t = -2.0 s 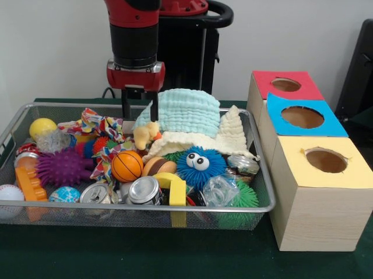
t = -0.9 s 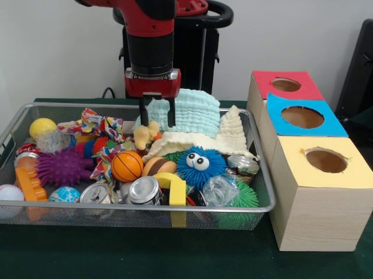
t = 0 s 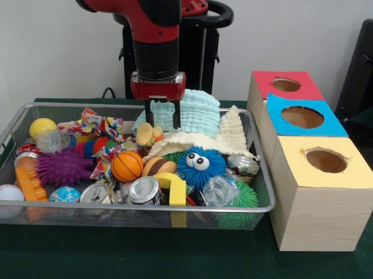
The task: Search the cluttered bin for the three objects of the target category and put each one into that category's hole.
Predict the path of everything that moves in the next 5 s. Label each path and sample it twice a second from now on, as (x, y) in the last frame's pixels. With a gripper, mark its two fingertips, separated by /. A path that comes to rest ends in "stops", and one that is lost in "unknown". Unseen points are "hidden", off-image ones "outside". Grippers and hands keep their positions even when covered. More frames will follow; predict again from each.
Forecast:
gripper: (172, 127)/(153, 127) (166, 124)/(146, 123) (152, 123)/(132, 122) (136, 126)/(116, 125) (137, 131)/(118, 129) (149, 132)/(130, 131) (155, 132)/(135, 131) stops

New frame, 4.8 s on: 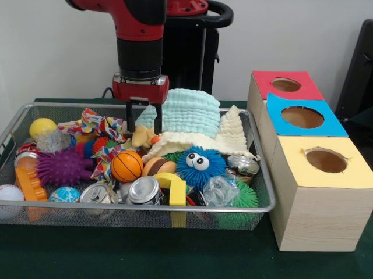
yellow plush duck: (145, 137) (147, 138) (149, 139) (152, 136) (157, 129) (158, 121) (158, 116) (158, 111) (159, 106) (171, 104) (192, 116)
gripper: (153, 132)/(133, 131) (143, 132)/(142, 132) (143, 132)/(143, 132) (148, 131)/(148, 131) (154, 124)/(154, 124) (155, 116)/(155, 116) (154, 109)/(154, 109) (153, 104)/(153, 104) (153, 99)/(153, 99) (166, 96)/(166, 96) (186, 109)/(186, 109)

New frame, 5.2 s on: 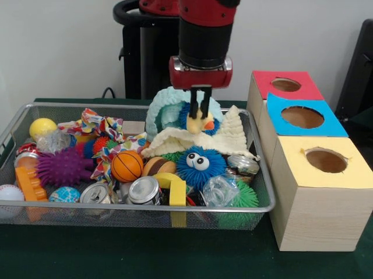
yellow plush duck: (200, 122) (220, 130) (210, 110) (192, 91) (177, 89) (177, 87) (178, 81) (179, 78) (179, 77) (182, 77) (186, 77)
gripper: (197, 118)/(197, 118) (216, 128)/(216, 128) (210, 109)/(210, 109) (189, 87)/(189, 87) (171, 83)/(171, 83) (173, 81)/(173, 81) (173, 75)/(173, 75) (173, 71)/(173, 71) (173, 71)/(173, 71) (175, 71)/(175, 71) (182, 71)/(182, 71)

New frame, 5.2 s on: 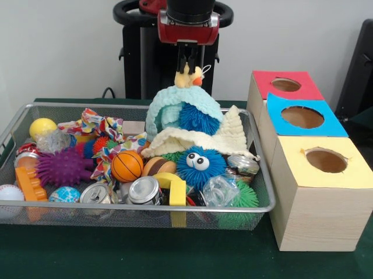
yellow plush duck: (188, 77) (191, 78) (200, 77) (210, 72) (214, 69) (226, 67) (238, 64) (247, 64) (257, 63) (268, 62) (273, 62)
gripper: (183, 72)/(183, 72) (185, 72)/(185, 72) (196, 72)/(196, 72) (205, 68)/(205, 68) (209, 64)/(209, 64) (219, 60)/(219, 60) (234, 57)/(234, 57) (241, 57)/(241, 57) (251, 56)/(251, 56) (263, 55)/(263, 55) (268, 55)/(268, 55)

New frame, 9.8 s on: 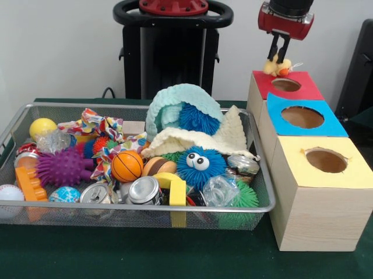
yellow plush duck: (277, 67) (277, 67) (279, 66) (282, 66) (283, 66) (283, 66) (283, 66) (283, 66) (283, 66) (282, 66) (285, 78)
gripper: (271, 60)/(271, 60) (271, 60)/(271, 60) (272, 59)/(272, 59) (277, 58)/(277, 58) (277, 58)/(277, 58) (277, 58)/(277, 58) (277, 58)/(277, 58) (277, 58)/(277, 58) (275, 58)/(275, 58) (276, 59)/(275, 58) (284, 61)/(266, 56)

